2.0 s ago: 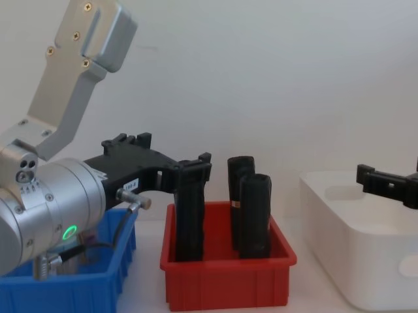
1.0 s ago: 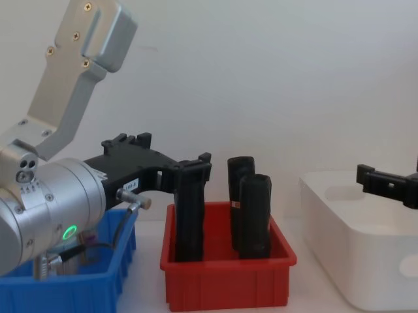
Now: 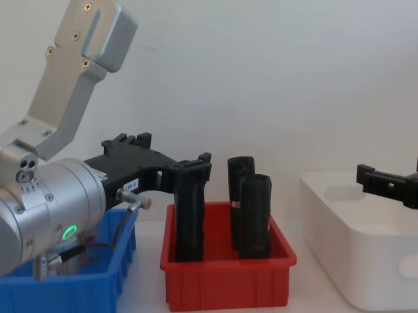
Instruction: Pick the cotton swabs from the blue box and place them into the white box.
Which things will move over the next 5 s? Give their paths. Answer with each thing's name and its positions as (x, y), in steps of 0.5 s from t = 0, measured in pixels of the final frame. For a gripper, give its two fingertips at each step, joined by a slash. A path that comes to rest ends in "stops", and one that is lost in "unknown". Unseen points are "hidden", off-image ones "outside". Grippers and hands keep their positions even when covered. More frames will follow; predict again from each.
cotton swab jar with light blue lid: (60, 261) (60, 261) (60, 261) (60, 261) (60, 261) (60, 261) (60, 261) (60, 261) (61, 261) (65, 253) (69, 244)
left gripper: (146, 141)/(206, 164) (144, 143)/(204, 166) (130, 154)/(190, 175) (101, 173)/(156, 188) (70, 193)/(124, 203) (53, 210)/(105, 218) (41, 226)/(89, 232) (41, 235)/(89, 240) (44, 241)/(84, 246) (48, 231)/(86, 234) (52, 220)/(88, 223)

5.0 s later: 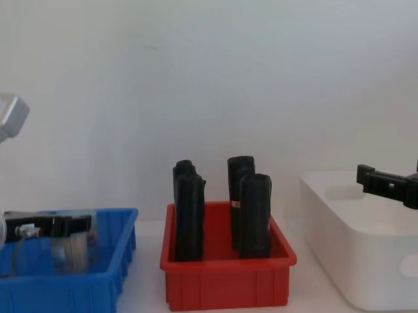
cotton swab jar with light blue lid: (69, 244) (99, 193) (102, 189) (106, 185) (115, 183) (133, 182) (157, 180) (185, 178) (215, 178) (228, 178) (232, 178)
left gripper: (52, 220)/(88, 223) (81, 164)/(118, 170) (85, 160)/(122, 166) (90, 156)/(126, 163) (99, 153)/(134, 160) (116, 152)/(150, 159) (140, 149)/(173, 156) (168, 145)/(199, 152) (199, 143)/(229, 151) (212, 142)/(243, 150) (216, 141)/(246, 150)

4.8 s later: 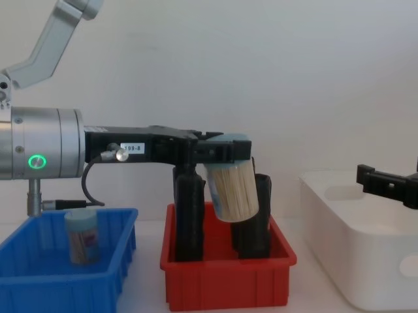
cotton swab jar with light blue lid: (231, 178) (233, 178) (234, 178) (234, 178) (234, 178) (234, 178) (231, 177) (227, 176) (256, 171) (298, 167) (345, 168)
right gripper: (362, 174)/(417, 163) (353, 173)/(413, 160) (316, 182)/(370, 162) (259, 205)/(306, 174) (239, 205)/(285, 176) (218, 205)/(264, 177) (210, 203)/(252, 176) (209, 199)/(246, 173) (238, 194)/(274, 169) (278, 189)/(315, 168) (324, 186)/(361, 169)

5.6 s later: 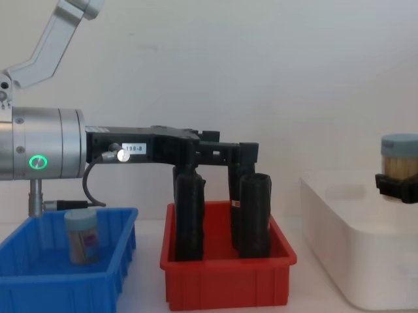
left gripper: (213, 140)/(252, 153) (213, 140)/(252, 153) (213, 140)/(252, 153) (213, 140)/(252, 153) (211, 141)/(251, 156) (208, 143)/(250, 160) (206, 145)/(249, 164) (190, 145)/(238, 165) (174, 145)/(227, 167) (159, 144)/(216, 168) (148, 141)/(208, 165)
right gripper: (380, 182)/(417, 171) (378, 186)/(417, 175) (376, 190)/(417, 180) (374, 194)/(417, 184) (374, 186)/(417, 177) (375, 178)/(417, 169) (375, 171)/(417, 162) (371, 172)/(417, 162) (366, 173)/(417, 163) (362, 174)/(417, 163) (362, 174)/(417, 163)

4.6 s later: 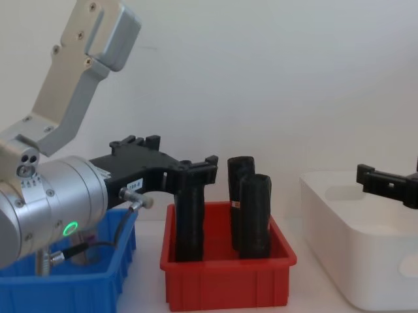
black garbage bag roll: (255, 224) (255, 224) (255, 224) (255, 224) (255, 224) (255, 224) (255, 224) (253, 223) (251, 213) (257, 175) (289, 138)
left gripper: (155, 143)/(214, 167) (146, 141)/(207, 164) stops
right gripper: (362, 174)/(417, 163) (362, 174)/(417, 163) (361, 175)/(417, 164) (337, 180)/(390, 167) (312, 186)/(362, 170) (283, 194)/(327, 177) (254, 202)/(292, 185) (236, 205)/(268, 189) (236, 192)/(264, 181) (243, 148)/(273, 142) (276, 107)/(308, 104)

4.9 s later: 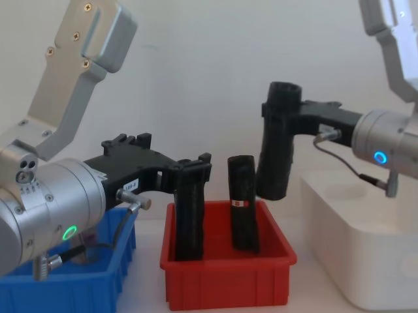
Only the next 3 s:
black garbage bag roll: (278, 141) (334, 125) (379, 137) (399, 166) (413, 237) (415, 258) (415, 260)
right gripper: (265, 110)/(296, 107) (321, 93)/(355, 90) (365, 104)/(401, 100) (381, 116)/(417, 109) (380, 119)/(417, 115) stops

